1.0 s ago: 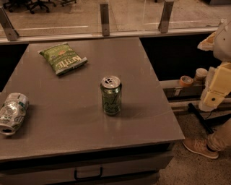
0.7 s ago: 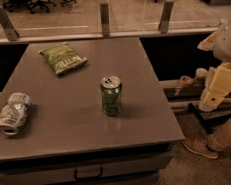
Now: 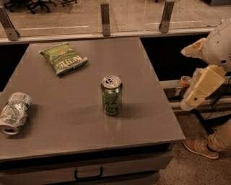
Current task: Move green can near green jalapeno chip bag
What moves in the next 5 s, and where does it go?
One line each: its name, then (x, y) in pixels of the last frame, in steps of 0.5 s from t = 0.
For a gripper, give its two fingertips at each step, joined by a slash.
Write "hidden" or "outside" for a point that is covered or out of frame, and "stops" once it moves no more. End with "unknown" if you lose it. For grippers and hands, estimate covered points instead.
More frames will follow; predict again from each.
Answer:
green soda can: (111, 96) (111, 96) (111, 96) (111, 96) (111, 96) (111, 96) (111, 96) (109, 93) (102, 86) (97, 71) (89, 61)
robot gripper: (182, 52)/(184, 107) (156, 56)/(158, 110) (130, 59)/(132, 115) (127, 62)/(128, 118) (122, 68)/(119, 122) (119, 72)/(114, 122) (117, 72)/(111, 119) (106, 76)/(100, 111) (101, 75)/(93, 98) (96, 61)/(88, 81) (89, 52)/(80, 70)

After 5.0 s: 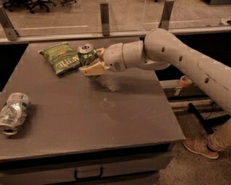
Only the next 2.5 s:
green soda can: (89, 61) (83, 58) (80, 59) (79, 61) stops
robot gripper: (89, 52)/(80, 70) (83, 50)/(75, 66) (79, 51)/(71, 66) (83, 49)/(72, 72) (96, 46)/(80, 82) (108, 48)/(93, 85)

